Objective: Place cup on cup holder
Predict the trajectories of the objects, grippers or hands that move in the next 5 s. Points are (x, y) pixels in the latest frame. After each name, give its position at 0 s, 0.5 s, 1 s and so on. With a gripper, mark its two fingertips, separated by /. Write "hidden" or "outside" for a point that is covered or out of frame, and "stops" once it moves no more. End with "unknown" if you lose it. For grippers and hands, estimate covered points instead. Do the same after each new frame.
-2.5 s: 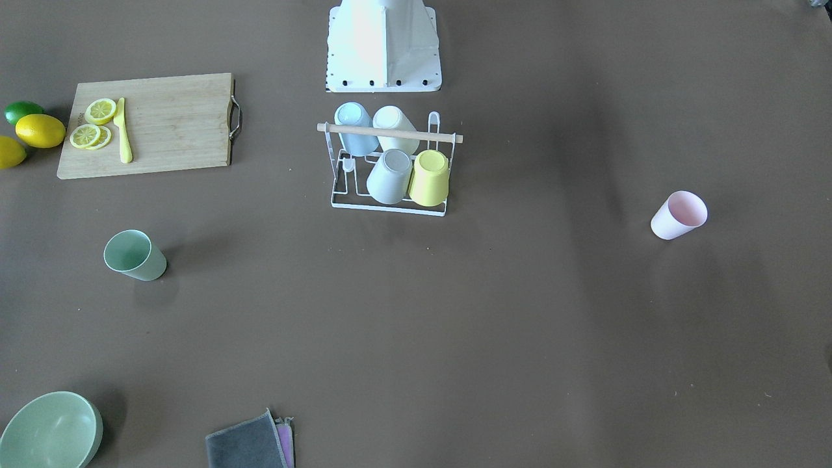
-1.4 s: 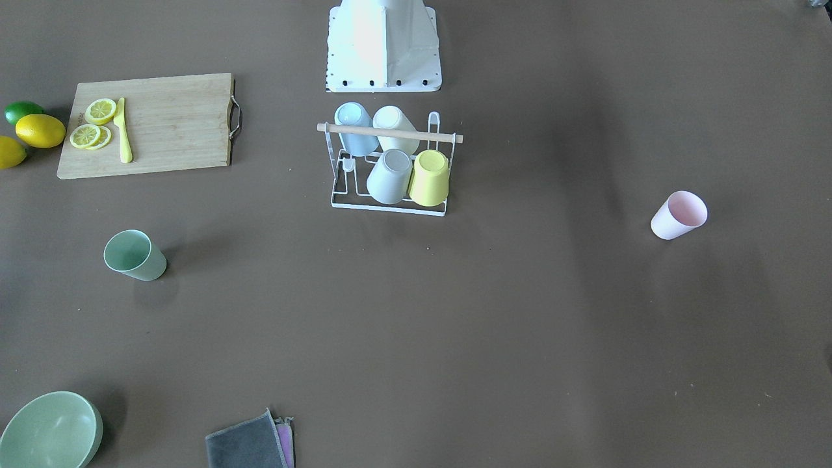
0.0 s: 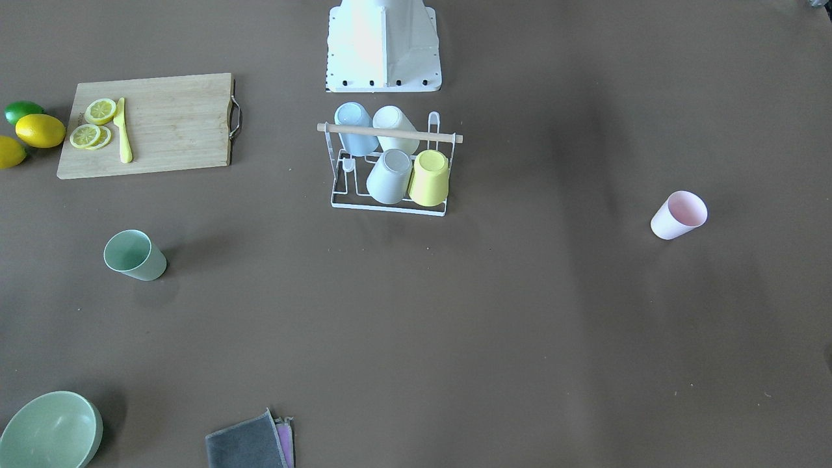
green cup: (135, 255) (135, 255) (135, 255) (135, 255) (135, 255) (135, 254) (133, 253) (128, 250) (123, 248) (117, 246) hidden
robot's left gripper: outside outside outside outside/(816, 199) (808, 230)/(753, 221) (746, 248)/(694, 239) (720, 247)/(671, 240) (713, 248)/(666, 242) (701, 246)/(657, 242) (698, 239)/(655, 236) (691, 233)/(649, 229)
robot's right gripper: outside (50, 185)/outside (93, 214)/(36, 244) (138, 249)/(87, 286) (168, 249)/(128, 288) (173, 240)/(140, 280) (163, 236)/(135, 277) (151, 233)/(126, 274) (140, 233)/(117, 275) (134, 237)/(114, 273) (99, 243)/(81, 274)

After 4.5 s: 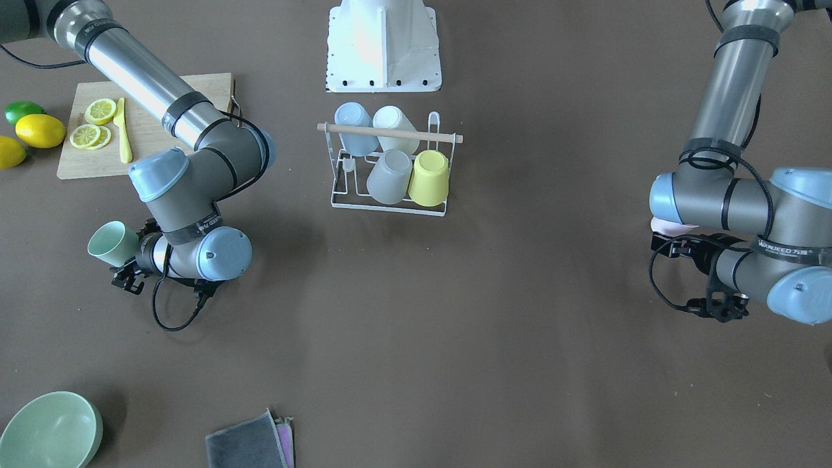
green cup: (117, 246) hidden hidden hidden hidden hidden hidden hidden (105, 193) (192, 157) (278, 117)
pink cup: (679, 214) hidden hidden hidden hidden hidden hidden hidden (734, 245) (720, 256) (663, 269)
robot's left gripper: (698, 239)/(655, 236) (691, 233)/(649, 229) (689, 228)/(648, 222) (692, 225)/(652, 218) (690, 216)/(660, 212) (719, 204)/(686, 198) (739, 211)/(703, 203) (734, 235)/(697, 228) (757, 263)/(714, 251) (755, 269)/(708, 257) (702, 292)/(659, 281)
robot's right gripper: (134, 237)/(114, 273) (99, 243)/(81, 274) (19, 239)/outside outside outside (6, 279)/outside (34, 248)/outside (77, 209)/(39, 242) (143, 194)/(108, 232) (236, 152)/(207, 192) (332, 107)/(309, 147)

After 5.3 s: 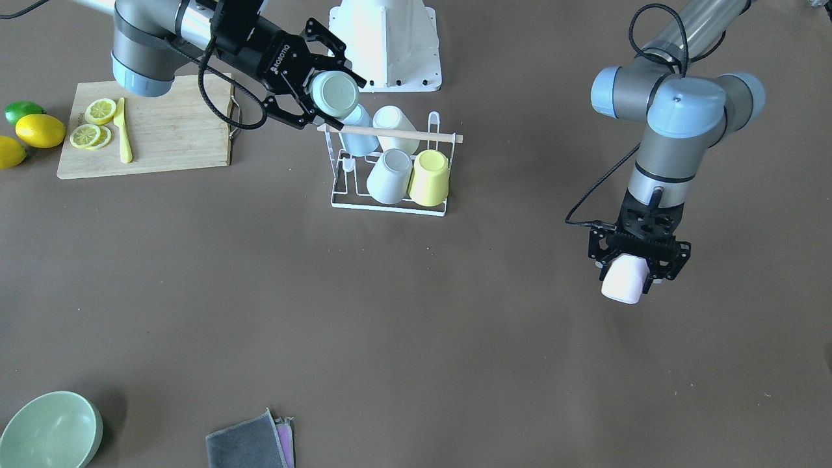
green cup: (333, 92) (344, 117) (354, 141) (356, 152) (359, 151) (356, 156) (350, 167) (347, 174) stops
pink cup: (627, 277) (596, 242) (565, 207) (525, 149) (492, 107) (468, 96) (448, 98) (435, 98) stops
robot's left gripper: (644, 292)/(605, 280) (583, 276)/(547, 259) (570, 239)/(534, 214) (537, 175)/(506, 144) (490, 121)/(463, 88) (465, 101)/(438, 71) (443, 117)/(417, 90) (440, 120)/(414, 93) (433, 109)/(409, 83) (431, 106)/(407, 81) (435, 116)/(410, 91)
robot's right gripper: (365, 90)/(344, 128) (370, 111)/(349, 145) (383, 140)/(360, 173) (382, 157)/(360, 188) (386, 150)/(365, 180) (382, 146)/(361, 175) (385, 139)/(360, 175) (385, 134)/(357, 176) (383, 136)/(353, 178) (334, 146)/(295, 186) (254, 186)/(204, 213)

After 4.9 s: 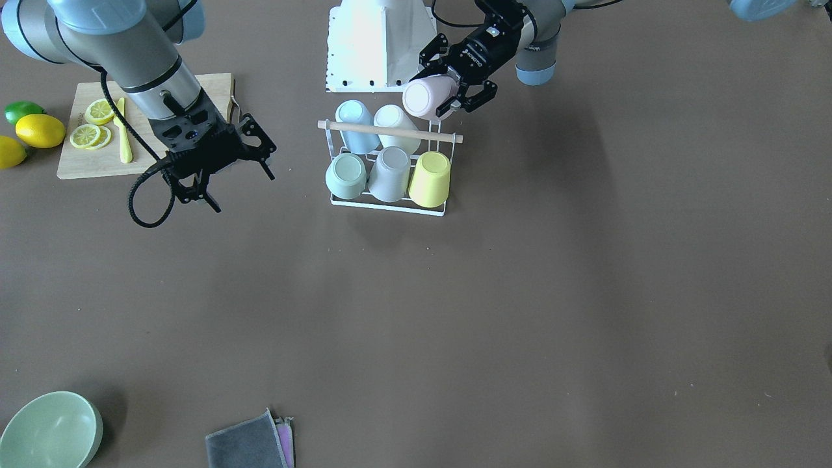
pink cup: (430, 96) (433, 101) (435, 107) (437, 112) (438, 117) (438, 126) stops
robot's left gripper: (434, 114)/(409, 89) (440, 122)/(414, 98) (441, 123)/(415, 99) (442, 129)/(416, 106) (443, 132)/(417, 109) (458, 113)/(421, 78) (476, 113)/(434, 82) (512, 169)/(466, 142) (629, 234)/(573, 208) (778, 206)/(722, 196) outside/(818, 137)
robot's right gripper: (270, 179)/(221, 209) (148, 213)/(90, 228) (8, 213)/outside outside outside outside outside outside outside outside outside

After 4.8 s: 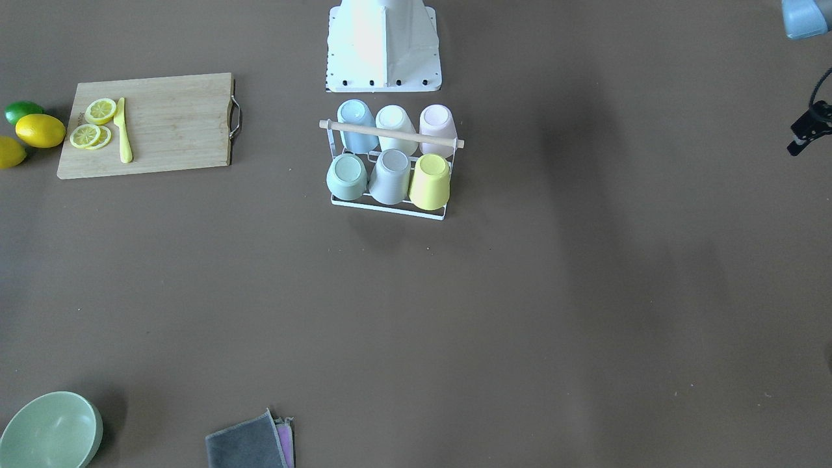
robot's left gripper: outside/(791, 155) outside outside outside outside stops

